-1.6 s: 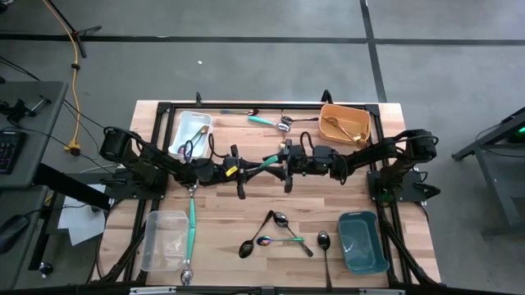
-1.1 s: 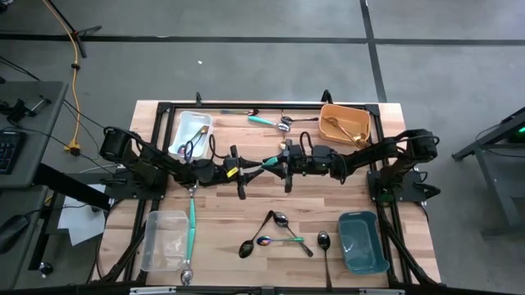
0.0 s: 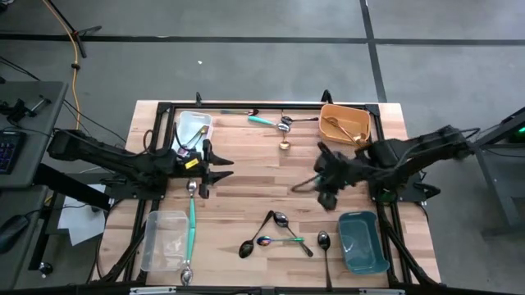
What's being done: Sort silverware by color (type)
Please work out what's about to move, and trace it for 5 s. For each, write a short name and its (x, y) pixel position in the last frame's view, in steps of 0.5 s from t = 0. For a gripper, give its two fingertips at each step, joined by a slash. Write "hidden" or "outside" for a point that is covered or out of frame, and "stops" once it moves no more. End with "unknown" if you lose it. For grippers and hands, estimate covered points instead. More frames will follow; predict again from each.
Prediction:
robot's right gripper: (315, 188)/(316, 185) (349, 222)/(352, 219) (350, 228)/(353, 226) (350, 236)/(361, 228) (315, 223)/(322, 213) (287, 181)/(294, 169) (271, 186)/(275, 174) (278, 191)/(281, 180) (270, 187)/(271, 173) stops

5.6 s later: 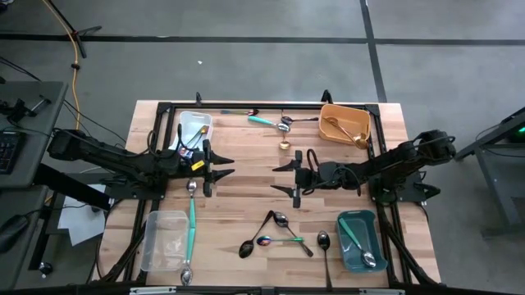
teal-handled spoon: (192, 204) (192, 204) (192, 204) (192, 204) (192, 204) (192, 204) (192, 204) (196, 202) (213, 193) (225, 176) (236, 160)
robot's left gripper: (235, 162)/(235, 170) (234, 158)/(235, 166) (229, 158)/(232, 163) (187, 177)/(193, 181) (187, 187)/(194, 190) (188, 195)/(195, 198) (188, 193)/(194, 195) (197, 187)/(197, 187) (228, 180)/(228, 180) (248, 159)/(248, 159) (241, 158)/(241, 158)

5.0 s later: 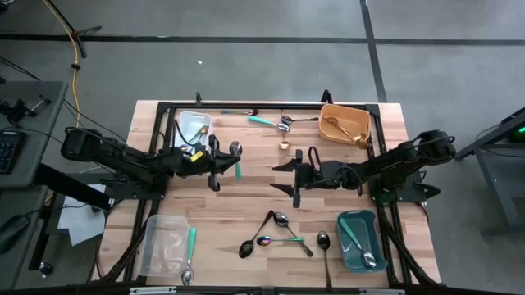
teal-handled spoon: (236, 160) (237, 161) (237, 163) (241, 164) (257, 165) (262, 166) (263, 168) (264, 169) (275, 164) (292, 156) (297, 154)
robot's left gripper: (241, 158)/(241, 158) (241, 158)/(241, 158) (241, 159)/(241, 159) (245, 164)/(245, 164) (262, 163)/(262, 163) (266, 165)/(266, 165) (266, 165)/(266, 165) (269, 169)/(269, 169) (269, 169)/(269, 169) (253, 154)/(253, 159) (243, 149)/(243, 158)
robot's right gripper: (270, 184)/(271, 170) (270, 184)/(271, 170) (270, 184)/(271, 170) (270, 179)/(273, 167) (263, 184)/(264, 171) (262, 183)/(263, 171) (262, 185)/(263, 172) (257, 185)/(258, 172) (258, 180)/(258, 178) (280, 166)/(281, 164) (292, 161)/(292, 159)

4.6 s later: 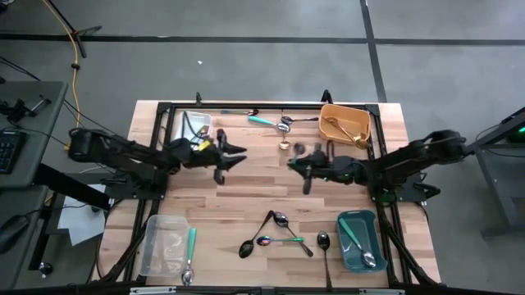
teal-handled spoon: (295, 155) (298, 154) (300, 154) (302, 153) (302, 154) (302, 154) (302, 155) (301, 157) (292, 186) (339, 225) (358, 241)
robot's left gripper: (247, 150)/(247, 157) (243, 148)/(243, 158) (245, 164)/(242, 173) (244, 169)/(240, 179) (244, 169)/(240, 179) (244, 169)/(241, 179) (245, 161)/(243, 171) stops
robot's right gripper: (287, 163)/(288, 162) (292, 161)/(292, 159) (292, 161)/(292, 159) (291, 161)/(292, 159) (291, 161)/(292, 159) (291, 162)/(292, 160) (291, 163)/(291, 161) (291, 165)/(291, 163) (292, 201)/(292, 199) (354, 254)/(356, 253) (361, 254)/(363, 253)

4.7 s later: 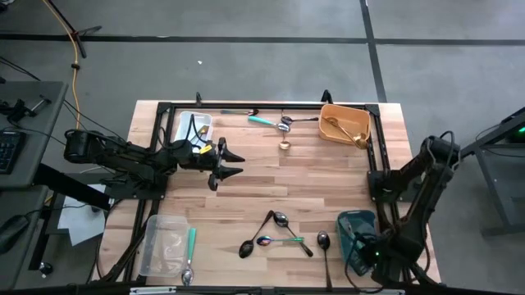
robot's left gripper: (245, 161)/(244, 170) (245, 161)/(244, 170) (245, 161)/(244, 170) (245, 161)/(244, 170) (245, 156)/(245, 166) (245, 156)/(245, 166) (245, 150)/(246, 160) (245, 151)/(246, 161) stops
robot's right gripper: (362, 256)/(363, 254) (360, 253)/(365, 250) (341, 250)/(346, 245) (301, 213)/(305, 206) (282, 183)/(285, 177) (280, 169)/(282, 161) (280, 169)/(282, 161) (282, 165)/(284, 158) (286, 155)/(288, 147) (284, 156)/(284, 148) (283, 156)/(283, 148)

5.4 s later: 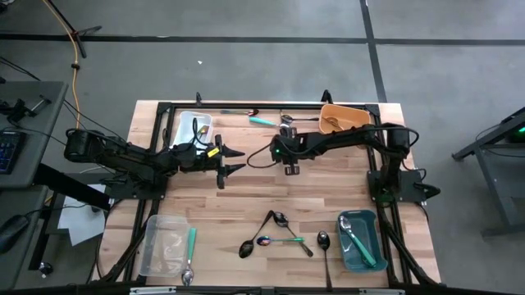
thin gold spoon: (283, 132) (283, 132) (283, 132) (284, 134) (285, 150) (291, 175) (317, 160) (343, 146) (350, 137) (347, 135) (341, 136)
robot's right gripper: (284, 155)/(283, 147) (284, 151)/(284, 144) (285, 154)/(285, 146) (285, 150)/(285, 147) (292, 164)/(292, 164) (297, 191)/(297, 191) (301, 197)/(301, 197) (335, 165)/(335, 165) (342, 146)/(342, 146) stops

